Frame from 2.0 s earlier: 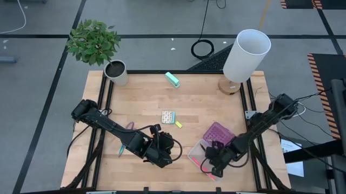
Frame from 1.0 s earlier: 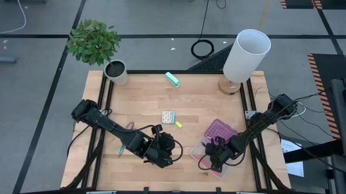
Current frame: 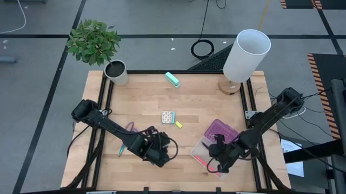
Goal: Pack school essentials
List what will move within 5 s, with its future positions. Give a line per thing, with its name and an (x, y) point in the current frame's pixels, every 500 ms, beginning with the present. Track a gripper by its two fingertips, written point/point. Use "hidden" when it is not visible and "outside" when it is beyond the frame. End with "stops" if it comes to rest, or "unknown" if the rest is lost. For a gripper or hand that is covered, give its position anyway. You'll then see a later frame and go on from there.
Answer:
orange pencil: (149, 139) (149, 139) (149, 139) (149, 139) (149, 139) (149, 139) (150, 140) (148, 140) (156, 138) (171, 137) (178, 140)
robot's left gripper: (164, 139)/(167, 145) (145, 145)/(150, 150) (138, 147)/(143, 151) (139, 147)/(144, 151) (139, 146)/(144, 150) (141, 147)/(143, 149) (141, 147)/(142, 148) (141, 146)/(141, 147) (144, 142)/(144, 142) (160, 140)/(161, 141) (167, 142)/(167, 144)
robot's right gripper: (211, 157)/(211, 157) (213, 158)/(213, 158) (212, 158)/(212, 158) (212, 158)/(212, 158) (212, 157)/(212, 157) (212, 157)/(212, 157) (212, 157)/(212, 157) (212, 157)/(212, 157) (210, 157)/(210, 157) (205, 152)/(205, 151) (202, 150)/(202, 142)

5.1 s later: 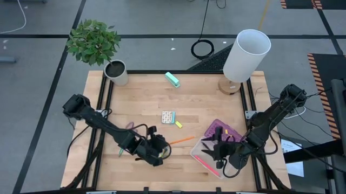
orange pencil: (179, 141) (182, 143) (183, 145) (183, 147) (184, 146) (184, 146) (184, 146) (186, 147) (194, 150) (203, 151) (211, 149)
robot's left gripper: (167, 144)/(167, 145) (170, 146)/(170, 147) (171, 147)/(171, 148) (173, 147)/(173, 148) (173, 146)/(173, 147) (173, 145)/(174, 147) (173, 145)/(173, 147) (172, 145)/(173, 152) (171, 143)/(172, 151) stops
robot's right gripper: (202, 150)/(202, 140) (202, 147)/(202, 137) (198, 151)/(198, 139) (194, 151)/(194, 140) (195, 149)/(195, 142) (196, 148)/(196, 144) (196, 146)/(196, 145) (199, 147)/(199, 146) (206, 152)/(206, 151) (215, 155)/(215, 154) (221, 153)/(221, 152)

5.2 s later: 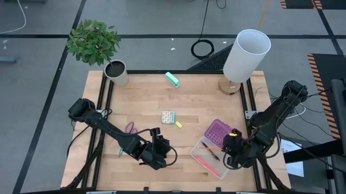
orange pencil: (215, 149) (213, 151) (212, 155) (210, 160) stops
robot's left gripper: (169, 141)/(171, 148) (170, 141)/(171, 148) (170, 141)/(171, 149) (170, 141)/(171, 149) (170, 141)/(171, 149) (169, 142)/(171, 149) (166, 134)/(168, 141) (164, 126)/(166, 133) (163, 119)/(165, 125) (163, 113)/(164, 120) (164, 115)/(165, 121)
robot's right gripper: (222, 150)/(222, 150) (221, 153)/(221, 152) (221, 156)/(222, 154) (221, 158)/(221, 154) (218, 164)/(218, 161) (216, 164)/(215, 160) (208, 151)/(207, 147) (198, 133)/(198, 129) (191, 121)/(190, 118) stops

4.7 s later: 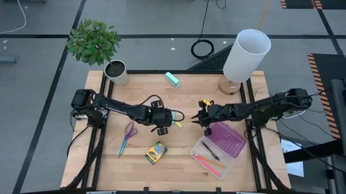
purple and blue scissors: (127, 138) (127, 138) (127, 138) (127, 138) (127, 138) (127, 138) (127, 138) (127, 138) (127, 138) (130, 136) (137, 131)
robot's left gripper: (165, 113)/(167, 119) (164, 116)/(165, 122) (164, 120)/(165, 126) (154, 131)/(157, 137) (145, 140)/(149, 145) (128, 135)/(135, 137) (130, 126)/(135, 129) (129, 127)/(134, 131) (131, 128)/(134, 131) (133, 128)/(135, 130) (142, 124)/(143, 126)

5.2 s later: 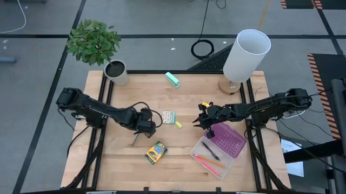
purple and blue scissors: (140, 129) (143, 130) (145, 130) (146, 131) (146, 129) (147, 127) (150, 127) (152, 126) (154, 127) (155, 126) (156, 121)
robot's left gripper: (146, 120)/(148, 122) (150, 113)/(152, 115) (152, 122)/(154, 127) (152, 120)/(155, 126) (153, 121)/(154, 124) (156, 121)/(157, 123) (159, 119)/(159, 119) (164, 124)/(164, 125) (165, 124)/(166, 129) (166, 125)/(166, 129) (167, 122)/(167, 123)

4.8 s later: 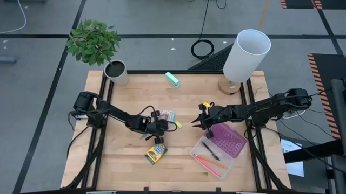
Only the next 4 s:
purple and blue scissors: (155, 126) (159, 113) (168, 112) (175, 113) (181, 114) (184, 116) (185, 116) (186, 119) (188, 121)
robot's left gripper: (166, 126)/(166, 126) (170, 113)/(170, 113) (176, 113)/(176, 114) (177, 119)/(177, 119) (182, 122)/(181, 123) (184, 122)/(184, 122) (185, 122)/(185, 123) (184, 124)/(184, 125) (186, 120)/(185, 123)
robot's right gripper: (192, 125)/(191, 123) (191, 125)/(191, 123) (188, 125)/(188, 123) (189, 128)/(186, 122) (187, 129)/(183, 118) (183, 129)/(179, 119) (182, 132)/(177, 123) (180, 130)/(179, 126) (180, 128)/(179, 128)

